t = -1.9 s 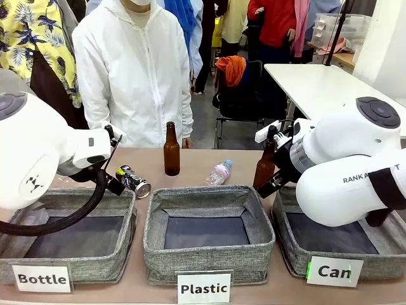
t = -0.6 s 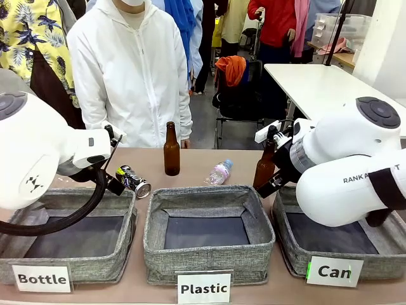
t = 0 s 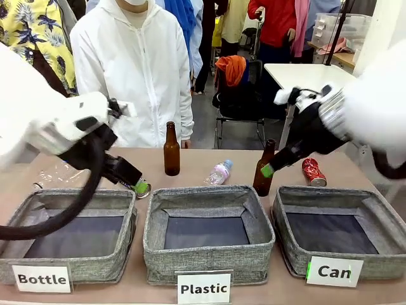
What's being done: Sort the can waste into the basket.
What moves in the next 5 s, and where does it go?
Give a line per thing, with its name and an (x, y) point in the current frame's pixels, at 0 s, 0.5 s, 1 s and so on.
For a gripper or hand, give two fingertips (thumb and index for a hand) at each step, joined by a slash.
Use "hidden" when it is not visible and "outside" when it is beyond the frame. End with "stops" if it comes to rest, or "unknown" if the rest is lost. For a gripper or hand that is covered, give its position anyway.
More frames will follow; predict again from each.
small plastic bottle with pink label: (218, 173) (218, 173) (218, 173) (218, 173) (218, 173) (218, 173) (218, 173) (218, 174) (209, 161) (210, 183) (212, 205)
hand on the right: (183, 149)/(188, 151) (183, 149)/(188, 151) (183, 149)/(188, 151) (183, 149)/(188, 151) (183, 149)/(188, 151) (191, 137)/(195, 140) (212, 147)/(220, 151) (215, 165)/(230, 171) (216, 151)/(223, 159) (206, 150)/(212, 157) (195, 149)/(201, 154)
robot's left gripper: (144, 190)/(120, 179) (50, 158)/(49, 173) outside (6, 111)/(16, 147) outside/(7, 150) (54, 125)/(36, 146) (111, 166)/(88, 165) (115, 169)/(93, 167) (125, 163)/(105, 162) (127, 165)/(120, 156) (98, 174)/(116, 157)
robot's right gripper: (284, 165)/(263, 174) (346, 157)/(342, 133) (404, 168)/outside stops

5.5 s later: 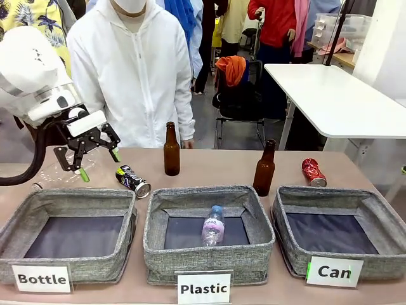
black Pepsi can: (133, 181) (133, 181) (133, 181) (133, 181) (133, 182) (132, 179) (114, 156) (40, 163) (29, 167) (54, 139) hidden
brown glass bottle: (171, 151) (171, 151) (171, 151) (171, 151) (171, 151) (171, 151) (171, 151) (171, 151) (171, 150) (161, 137) (136, 146)
hand on the left: outside outside outside outside outside outside outside outside (146, 130)/(149, 137) (148, 129)/(150, 141) (134, 133)/(126, 151)
hand on the right: (185, 149)/(190, 151) (181, 149)/(185, 151) (176, 149)/(180, 151) (176, 148)/(180, 151) (183, 149)/(187, 151) (185, 149)/(189, 151) (188, 140)/(192, 142) (179, 145)/(183, 157) (165, 149)/(177, 162) (156, 132)/(163, 149) (167, 129)/(170, 140)
robot's left gripper: (89, 181)/(118, 163) (91, 180)/(119, 163) (115, 175)/(139, 159) (120, 188)/(142, 174) (129, 187)/(134, 183) (126, 186)/(136, 180) (114, 168)/(124, 160) (38, 176)/(51, 164) (27, 184)/(41, 171) (50, 155)/(60, 143) outside

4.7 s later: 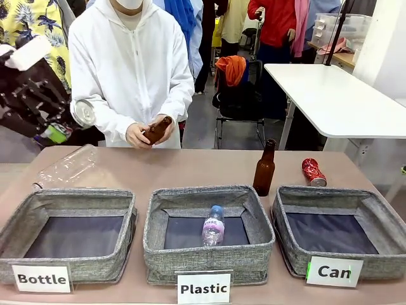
black Pepsi can: (65, 125) hidden hidden hidden hidden (151, 166) (257, 167) (328, 190) (348, 197) (347, 201) (338, 213)
brown glass bottle: (156, 132) (122, 155) (86, 216) (97, 224) (108, 232) stops
brown glass bottle: (265, 170) (265, 170) (265, 170) (265, 170) (265, 170) (265, 170) (265, 170) (265, 170) (265, 170) (265, 170) (232, 156)
hand on the left: (150, 128)/(150, 142) (124, 136)/(111, 157) (88, 187)/(74, 200) (118, 159)/(112, 170) (149, 132)/(149, 140) (152, 129)/(155, 135) (152, 135)/(154, 141) outside outside outside outside
hand on the right: (154, 123)/(157, 143) (176, 133)/(178, 137) (177, 147)/(180, 150) (175, 148)/(179, 151) (174, 149)/(178, 151) (173, 149)/(178, 151) (175, 149)/(180, 151) (191, 146)/(198, 149) outside outside outside
robot's left gripper: (63, 141)/(71, 130) outside outside outside outside (98, 177)/(103, 162) (243, 189)/(242, 174) (326, 204)/(322, 189) (340, 216)/(336, 201) (349, 213)/(341, 184) (348, 210)/(340, 179)
robot's right gripper: (402, 169)/outside (402, 169)/outside (402, 169)/outside (402, 169)/outside (402, 169)/outside outside outside outside stops

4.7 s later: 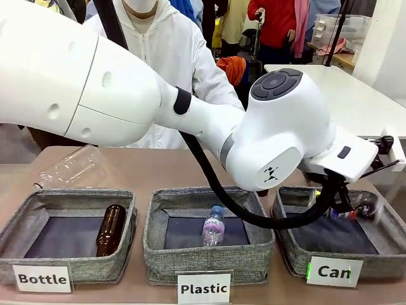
black Pepsi can: (346, 205) (332, 218) (319, 230) stops
brown glass bottle: (265, 170) (211, 147) (157, 125) (127, 143) (95, 179) (69, 229) (87, 232) stops
hand on the left: outside outside (148, 123)/(154, 137) (126, 130)/(120, 150) (101, 159)/(82, 181) (81, 199)/(53, 216) outside (149, 119)/(151, 126) (150, 119)/(153, 125) (148, 120)/(152, 126) (117, 137)/(106, 142)
hand on the right: outside outside (162, 121)/(165, 131) outside outside (180, 148)/(184, 150) (178, 148)/(182, 151) (174, 150)/(179, 152) (177, 149)/(182, 151) (177, 150)/(182, 152) (185, 153)/(189, 154)
robot's left gripper: (350, 211)/(341, 180) (348, 209)/(339, 174) (310, 194)/(299, 161) (232, 160)/(213, 135) (183, 146)/(157, 134) (166, 149)/(140, 141) (170, 154)/(144, 146) (153, 149)/(129, 144) (52, 129)/(51, 148) outside/(1, 180) outside
robot's right gripper: outside outside outside outside (371, 191)/(373, 152) (367, 190)/(370, 150) (373, 183)/(379, 143) (370, 184)/(376, 144) (349, 198)/(350, 152) (359, 203)/(358, 154) (355, 205)/(353, 156)

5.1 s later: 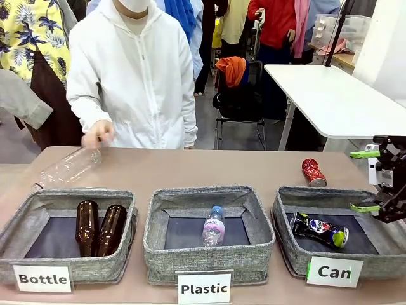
small plastic bottle with pink label: (213, 227) (213, 227) (213, 227) (219, 227) (226, 227) (231, 227) (234, 227) stops
large clear plastic bottle: (67, 168) (67, 167) (124, 148) (162, 174) (196, 211) (207, 226) (203, 226) (199, 226) stops
hand on the left: (109, 141)/(94, 146) (97, 156)/(58, 158) (141, 131)/(114, 140) (165, 153)/(147, 162) (185, 187)/(174, 195) (183, 183)/(177, 190) (166, 153)/(165, 160) (150, 124)/(152, 130) (147, 126)/(149, 132) (148, 128)/(149, 134) outside
hand on the right: (187, 153)/(191, 155) outside outside outside (190, 151)/(193, 152) (186, 151)/(190, 153) (179, 151)/(183, 153) (172, 152)/(177, 154) (174, 151)/(180, 153) stops
robot's right gripper: (355, 205)/(353, 156) (354, 207)/(350, 159) (346, 192)/(321, 160) (358, 191)/(323, 169) (359, 189)/(324, 168) (343, 177)/(311, 163) (330, 177)/(303, 166) (324, 181)/(299, 171) (324, 182)/(299, 172) (321, 183)/(303, 175) (315, 184)/(308, 181)

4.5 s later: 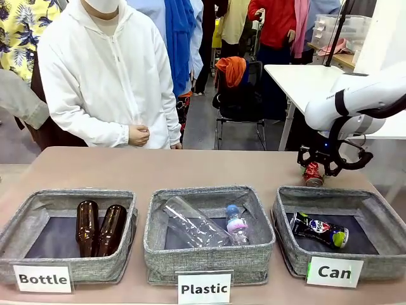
crushed red can: (312, 173) (314, 170) (317, 166) (324, 160) (351, 174) (370, 193) (372, 197) (371, 221) (372, 225) stops
hand on the right: (173, 151)/(179, 153) (176, 151)/(182, 153) (180, 152)/(185, 154) stops
robot's right gripper: (321, 183)/(303, 175) (315, 184)/(308, 181) (315, 184)/(308, 181) (322, 167)/(315, 165) (352, 185)/(344, 185) (376, 205)/(376, 210) (367, 200)/(377, 211) (357, 192)/(372, 212) (357, 200)/(370, 215) (357, 194)/(354, 177) (333, 160)/(335, 121)

